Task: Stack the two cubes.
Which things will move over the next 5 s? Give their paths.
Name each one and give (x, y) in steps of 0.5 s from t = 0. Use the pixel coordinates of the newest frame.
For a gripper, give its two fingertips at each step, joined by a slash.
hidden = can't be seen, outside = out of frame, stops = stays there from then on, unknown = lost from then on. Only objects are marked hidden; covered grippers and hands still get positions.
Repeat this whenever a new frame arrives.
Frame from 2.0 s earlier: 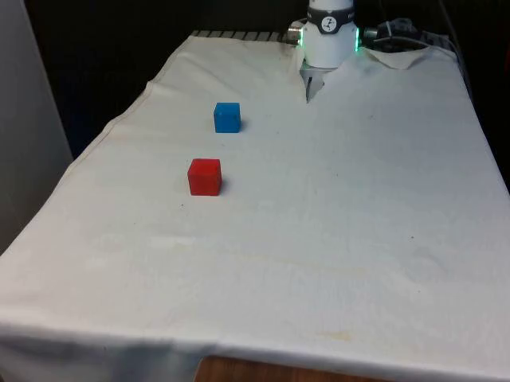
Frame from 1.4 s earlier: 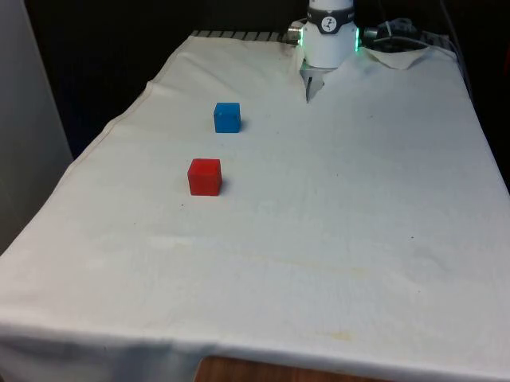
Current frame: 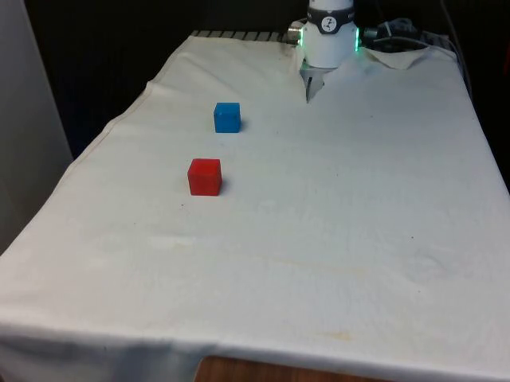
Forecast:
black robot gripper: outside outside outside (212, 33)/(259, 37) (207, 55)/(250, 59) (204, 66)/(247, 71) (205, 78)/(247, 83) (206, 86)/(247, 92) (206, 94)/(248, 100) (205, 100)/(246, 107) (204, 105)/(246, 112)

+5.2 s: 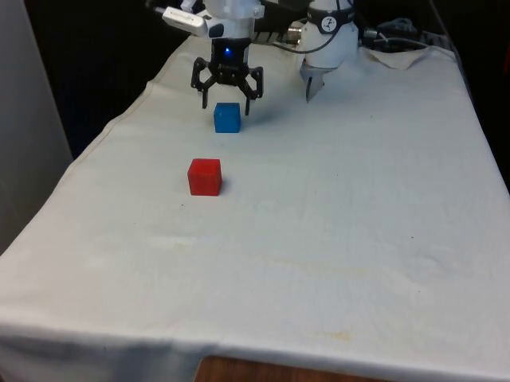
blue cube: (227, 118) (227, 118) (227, 118) (226, 117) (224, 110) (221, 104) (217, 96) (213, 89) (208, 86) (203, 85) (198, 85)
black robot gripper: (205, 107)/(247, 115) (207, 111)/(244, 117) (209, 114)/(242, 120) (210, 116)/(240, 121) (210, 111)/(238, 116) (208, 104)/(235, 109) (202, 97)/(231, 101) (197, 89)/(228, 94) (192, 86)/(224, 91) (185, 85)/(219, 92) (179, 85)/(214, 92)

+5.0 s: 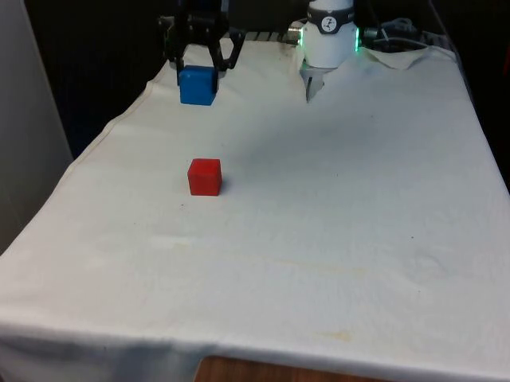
blue cube: (198, 85) (202, 98) (206, 111) (209, 125) (210, 141) (205, 150) (204, 155) stops
black robot gripper: (179, 85)/(214, 92) (184, 99)/(219, 105) (188, 112)/(223, 117) (192, 126)/(227, 131) (193, 141)/(227, 146) (188, 151)/(221, 156) (187, 156)/(220, 161) (185, 155)/(219, 160) (181, 153)/(222, 158) (174, 145)/(227, 150) (171, 133)/(225, 138)

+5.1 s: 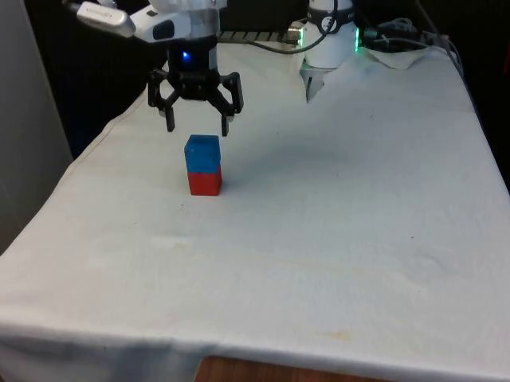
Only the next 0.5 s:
black robot gripper: (171, 131)/(225, 135) (167, 111)/(223, 114)

